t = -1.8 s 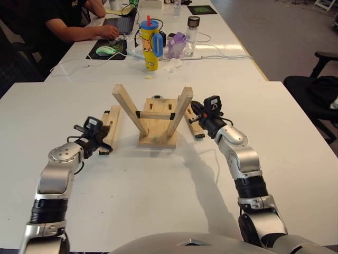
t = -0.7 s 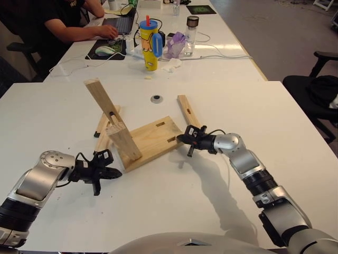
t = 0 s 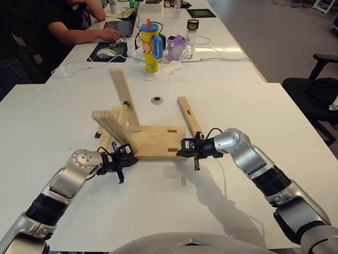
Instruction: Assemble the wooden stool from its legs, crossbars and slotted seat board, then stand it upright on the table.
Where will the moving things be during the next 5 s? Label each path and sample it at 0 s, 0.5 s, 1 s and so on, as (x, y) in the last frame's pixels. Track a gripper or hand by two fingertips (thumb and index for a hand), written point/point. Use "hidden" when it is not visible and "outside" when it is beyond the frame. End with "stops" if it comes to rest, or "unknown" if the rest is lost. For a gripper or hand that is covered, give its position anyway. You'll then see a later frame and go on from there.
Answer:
wooden stool seat with two legs: (140, 131) (160, 129) (163, 127) stops
slotted wooden leg: (191, 117) (191, 118) (192, 116) (192, 116) (192, 116) (197, 127) (209, 142) (214, 147) stops
left gripper: (136, 158)/(138, 160) (141, 132)/(143, 135) (128, 131)/(132, 133) (108, 106)/(118, 108) (99, 96)/(112, 99) (97, 99)/(110, 102) (87, 100)/(101, 103) (89, 113)/(101, 116) (91, 123)/(103, 126) (92, 126)/(102, 129) (95, 129)/(105, 132)
right gripper: (176, 155)/(178, 151) (149, 164)/(152, 160) (187, 119)/(194, 116) (189, 124)/(200, 120) (189, 127)/(201, 124) (196, 139)/(208, 137) (204, 148)/(219, 146) (211, 129)/(231, 128) (210, 117)/(231, 115) (205, 122)/(226, 119) (203, 124)/(222, 122)

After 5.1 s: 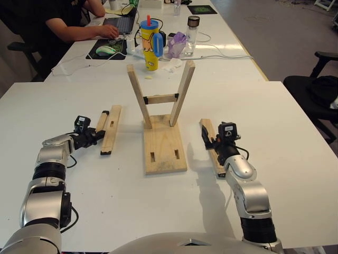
short wooden crossbar with black ends: (101, 124) (99, 117) (116, 16) (186, 56) (194, 72) (202, 83) (223, 107) (230, 127) (228, 129) (225, 131) (218, 131)
left gripper: (96, 130)/(105, 132) (92, 124)/(100, 126) (106, 24)/(119, 34) (167, 69)/(175, 79) (175, 83)/(182, 94) (171, 85)/(179, 97) (161, 91)/(172, 105) (162, 97)/(174, 111) (165, 99)/(176, 113) (165, 99)/(177, 112) (165, 96)/(177, 110)
right gripper: (203, 125)/(222, 122) (209, 113)/(230, 111) (201, 56)/(210, 59) (198, 46)/(206, 48) (208, 39)/(217, 44) (213, 56)/(222, 59) (233, 86)/(242, 88) (241, 109)/(248, 110) (238, 112)/(245, 113) (234, 114)/(241, 115) (222, 113)/(229, 112)

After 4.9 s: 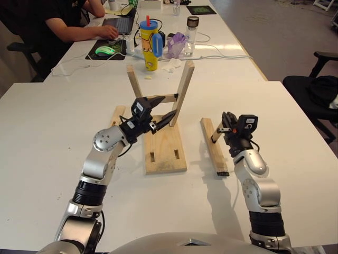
slotted wooden leg: (214, 146) (214, 146) (214, 146) (214, 146) (214, 146) (214, 146) (214, 146) (214, 146) (214, 146) (229, 119) (211, 72)
short wooden crossbar with black ends: (219, 131) (218, 130) (218, 129) (218, 129) (218, 129) (218, 129) (218, 129) (218, 129) (218, 129) (240, 105) (253, 59)
left gripper: (165, 96)/(177, 110) (167, 97)/(179, 110) (164, 96)/(176, 109) (164, 96)/(177, 108) (161, 97)/(175, 108) (157, 98)/(171, 109) (153, 99)/(167, 109) (154, 101)/(167, 111) (155, 103)/(168, 113) (155, 93)/(167, 102) (160, 77)/(167, 80)
right gripper: (223, 112)/(230, 112) (219, 114)/(224, 113) (217, 108)/(225, 107) (233, 60)/(244, 59) (230, 66)/(242, 63) (214, 107)/(226, 103) (198, 148)/(210, 142) (202, 153)/(216, 149) (207, 150)/(222, 148) (223, 125)/(236, 124) (214, 90)/(223, 89)

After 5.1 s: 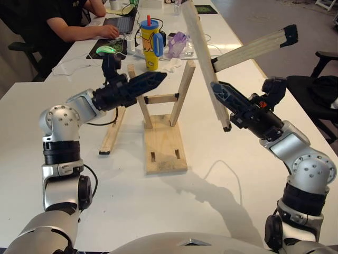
wooden stool seat with two legs: (163, 127) (163, 127) (163, 127) (163, 127) (163, 126) (162, 121) (161, 117) (162, 114) (158, 116) (153, 115) (151, 112)
slotted wooden leg: (205, 62) (185, 93) (183, 104) (167, 108) (133, 106) (129, 102) (135, 119) (138, 120) (143, 128) (138, 127) (132, 122)
short wooden crossbar with black ends: (255, 49) (225, 69) (220, 80) (199, 87) (158, 90) (156, 87) (161, 110) (164, 114) (168, 124) (162, 120) (157, 117)
left gripper: (161, 73)/(167, 75) (165, 66)/(172, 67) (166, 76)/(172, 76) (150, 84)/(157, 85) (118, 87)/(125, 89) (118, 82)/(122, 87) (129, 102)/(134, 109) (135, 105)/(139, 117) (142, 129)/(150, 141) (110, 120)/(121, 136) (105, 92)/(119, 108)
right gripper: (211, 83)/(219, 81) (194, 108)/(199, 103) (192, 119)/(196, 112) (187, 138)/(192, 127) (179, 167)/(185, 149) (182, 162)/(186, 145) (175, 159)/(182, 142) (173, 160)/(180, 144) (166, 158)/(176, 145) (160, 153)/(171, 142) (154, 150)/(166, 139)
human hand on the left: (114, 36)/(119, 36) (112, 36)/(118, 36) (112, 36)/(118, 36) (112, 36)/(118, 36) (113, 36)/(118, 36) (113, 36)/(118, 36) (112, 36)/(118, 36) (112, 37)/(117, 36) (110, 45)/(116, 44) (113, 44)/(119, 43) (114, 45)/(119, 44)

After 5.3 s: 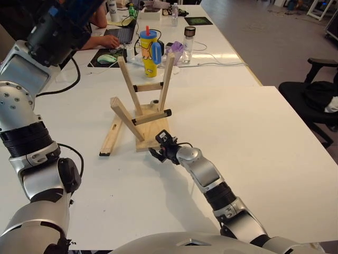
wooden stool seat with two legs: (150, 110) (166, 99) (167, 97) (167, 96) (167, 96) (166, 96) (170, 95) (170, 108) stops
slotted wooden leg: (127, 119) (145, 103) (144, 102) (144, 101) (143, 101) (143, 101) (146, 99) (130, 106) stops
slotted wooden leg: (112, 132) (116, 131) (114, 130) (117, 129) (119, 128) (124, 127) (131, 129) (112, 115) (91, 79) (118, 29) (195, 54)
short wooden crossbar with black ends: (152, 117) (169, 105) (168, 103) (168, 103) (168, 103) (168, 103) (171, 102) (155, 114) stops
left gripper: outside outside (100, 114)/(119, 116) (104, 123)/(120, 125) (108, 132)/(121, 134) (114, 137)/(125, 139) (121, 137)/(129, 142) (102, 125)/(112, 129) (82, 95)/(97, 96) (112, 46)/(123, 46) (150, 90)/(158, 103)
right gripper: (149, 148)/(161, 138) (161, 136)/(174, 128) (160, 140)/(174, 130) (168, 138)/(179, 127) (175, 136)/(183, 123) (180, 135)/(184, 121) (171, 135)/(176, 122) (162, 153)/(163, 140) (161, 158)/(166, 141) (182, 128)/(184, 114) (217, 86)/(202, 82)
human hand on the left: (113, 46)/(119, 45) (117, 38)/(123, 35) (114, 31)/(119, 26) (113, 30)/(118, 26) stops

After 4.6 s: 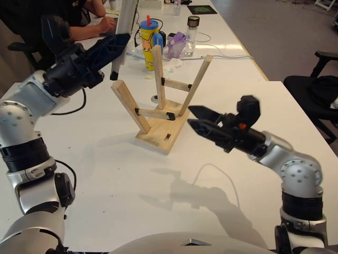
slotted wooden leg: (126, 19) (212, 62) (197, 107) (195, 111) (197, 126) (192, 119) (181, 117) (178, 118) stops
left gripper: (120, 35)/(130, 35) (157, 104)/(165, 120) (157, 126)/(163, 142) (157, 129)/(162, 145) (151, 128)/(157, 141) (150, 136)/(160, 148) (151, 138)/(161, 150) (152, 139)/(162, 151) (153, 126)/(164, 141) (155, 104)/(167, 123) (155, 90)/(169, 112)
right gripper: (187, 120)/(188, 107) (224, 78)/(206, 76) (233, 69)/(210, 70) (221, 80)/(211, 79) (208, 107)/(209, 103) (193, 108)/(199, 100) (175, 112)/(182, 101) (170, 112)/(177, 101) (171, 111)/(177, 100) (169, 112)/(175, 100) (168, 112)/(174, 101)
human hand on the left: (110, 29)/(116, 25) (110, 29)/(116, 25) (110, 29)/(116, 25) (110, 29)/(116, 25) (110, 29)/(116, 25) (110, 29)/(116, 25) (109, 32)/(115, 28) (110, 35)/(116, 31) (110, 36)/(116, 31) (108, 36)/(114, 32) (107, 36)/(112, 32)

